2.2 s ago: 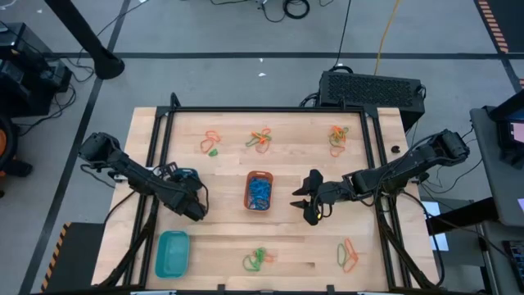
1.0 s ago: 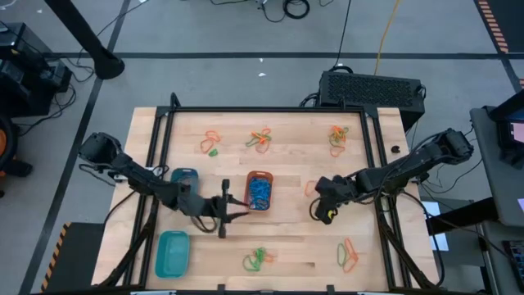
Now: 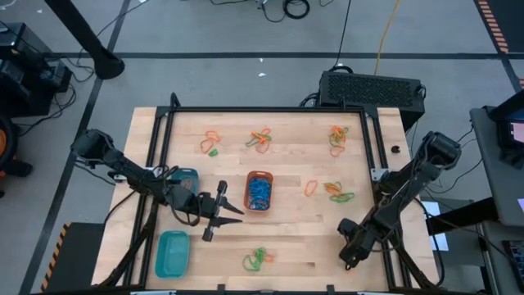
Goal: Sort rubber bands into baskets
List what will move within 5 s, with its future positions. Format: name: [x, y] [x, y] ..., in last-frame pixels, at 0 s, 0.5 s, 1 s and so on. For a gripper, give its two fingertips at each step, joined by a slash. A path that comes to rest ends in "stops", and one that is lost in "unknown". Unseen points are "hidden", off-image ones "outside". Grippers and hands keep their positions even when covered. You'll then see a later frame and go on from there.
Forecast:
orange rubber band: hidden hidden hidden hidden [301, 247] [289, 231] [281, 221] [280, 220] [279, 218] [267, 209] [256, 199]
robot's left gripper: [244, 215]/[242, 222] [244, 215]/[242, 222] [244, 215]/[242, 222] [244, 218]/[241, 225] [262, 227]/[260, 234] [275, 221]/[273, 228] [275, 217]/[274, 224] [275, 216]/[274, 223] [275, 218]/[275, 219] [272, 216]/[272, 216] [247, 203]/[247, 203]
robot's right gripper: [351, 255]/[355, 249] [353, 262]/[357, 256] [356, 260]/[356, 260] [341, 263]/[341, 263] [300, 235]/[300, 235] [288, 222]/[288, 222] [286, 219]/[286, 219] [283, 213]/[283, 213] [283, 213]/[283, 213] [283, 212]/[282, 205] [283, 213]/[283, 201]

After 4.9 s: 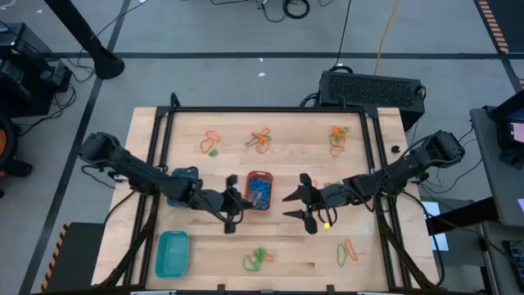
robot's left gripper: [254, 205]/[254, 205] [209, 189]/[209, 189] [188, 183]/[188, 184] [184, 184]/[186, 186] [184, 183]/[187, 187] [217, 175]/[220, 179] [233, 176]/[235, 181] [235, 179]/[237, 184] stops
robot's right gripper: [283, 213]/[283, 201] [284, 213]/[283, 201] [284, 213]/[283, 201] [284, 213]/[283, 201] [283, 209]/[283, 198] [300, 167]/[306, 159] [324, 152]/[334, 148] [328, 154]/[338, 150] [329, 154]/[333, 152] [332, 153]/[332, 153] [323, 153]/[323, 153]

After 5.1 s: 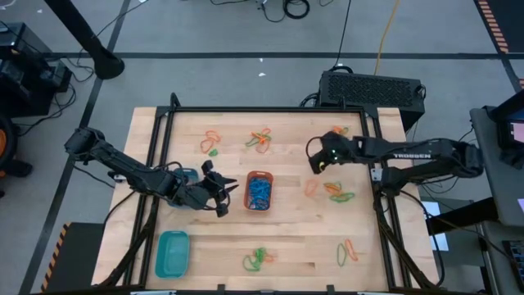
orange rubber band: hidden [282, 194] [278, 211] [275, 215] [275, 217] [275, 218] [273, 219] [258, 212] [222, 195] [194, 187] [191, 186]
robot's left gripper: [237, 181]/[239, 185] [259, 197]/[259, 203] [268, 206]/[267, 217] [270, 205]/[268, 222] [276, 209]/[274, 227] [276, 212]/[274, 225] [274, 218]/[274, 219] [263, 208]/[263, 208] [215, 186]/[215, 186] [187, 177]/[187, 177] [182, 177]/[184, 179]
robot's right gripper: [315, 155]/[315, 155] [286, 188]/[286, 188] [280, 214]/[280, 214] [277, 217]/[277, 217] [277, 217]/[277, 217] [277, 218]/[277, 218] [277, 214]/[277, 214] [280, 219]/[279, 212] stops

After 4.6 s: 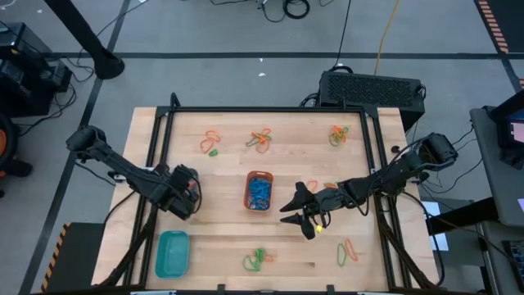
robot's left gripper: [185, 178]/[185, 178] [182, 177]/[184, 179] [182, 176]/[187, 181] [207, 176]/[210, 183] [232, 188]/[233, 196] [238, 197]/[239, 205] [250, 215]/[249, 224] stops
robot's right gripper: [281, 220]/[280, 211] [281, 220]/[280, 211] [281, 220]/[280, 212] [283, 210]/[283, 201] [303, 169]/[307, 163] [307, 202]/[309, 196] [318, 218]/[320, 211] [313, 237]/[313, 230] [294, 263]/[291, 253] [277, 277]/[273, 267] [271, 268]/[268, 259]

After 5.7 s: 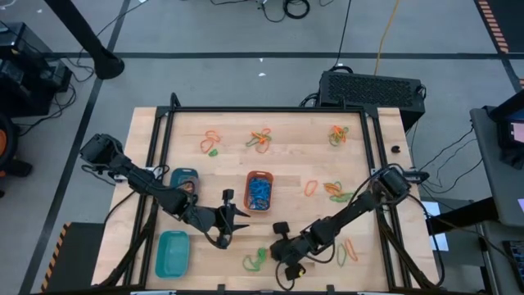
orange rubber band: [269, 256] [267, 247] [265, 237] [265, 237] [264, 236] [264, 236] [264, 235] [250, 220] [230, 197] hidden hidden
green rubber band: [261, 256] [260, 250] [260, 244] stops
robot's left gripper: [250, 217]/[249, 225] [250, 217]/[249, 225] [254, 227]/[251, 236] [262, 229]/[259, 237] [261, 234]/[257, 242] [260, 234]/[257, 242] [260, 233]/[260, 234] [256, 221]/[256, 222] [208, 182]/[208, 182] [188, 181]/[189, 181] [186, 179]/[190, 183]
robot's right gripper: [273, 253]/[273, 253] [270, 243]/[270, 243] [266, 244]/[266, 244] [266, 244]/[266, 244] [264, 239]/[264, 239] [264, 238]/[264, 238] [264, 238]/[264, 238] [266, 239]/[265, 230] stops

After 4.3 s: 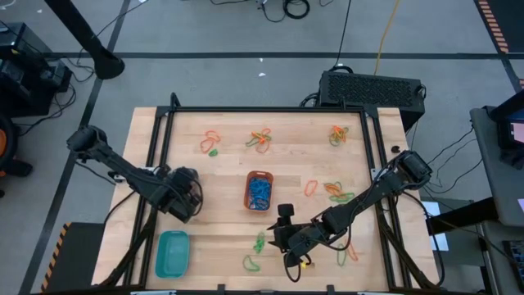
orange rubber band: [339, 134] [339, 134] [339, 134] [339, 134] [339, 134] [339, 134] [339, 134] [339, 134] hidden [274, 182] [271, 186]
robot's left gripper: [189, 180]/[190, 180] [187, 180]/[190, 183] [188, 175]/[192, 179] [232, 187]/[233, 194] [239, 179]/[240, 185] [246, 183]/[245, 189] [246, 183]/[245, 189] [245, 185]/[244, 191] [250, 186]/[248, 193] [251, 186]/[250, 193] [256, 191]/[254, 197]
robot's right gripper: [269, 240]/[268, 229] [269, 240]/[268, 229] [269, 239]/[268, 227] [288, 184]/[292, 174] [317, 142]/[323, 135] [328, 130]/[335, 126] [334, 136]/[340, 132] [337, 128]/[337, 128] [327, 128]/[327, 128] [286, 160]/[286, 160] [265, 200]/[265, 200]

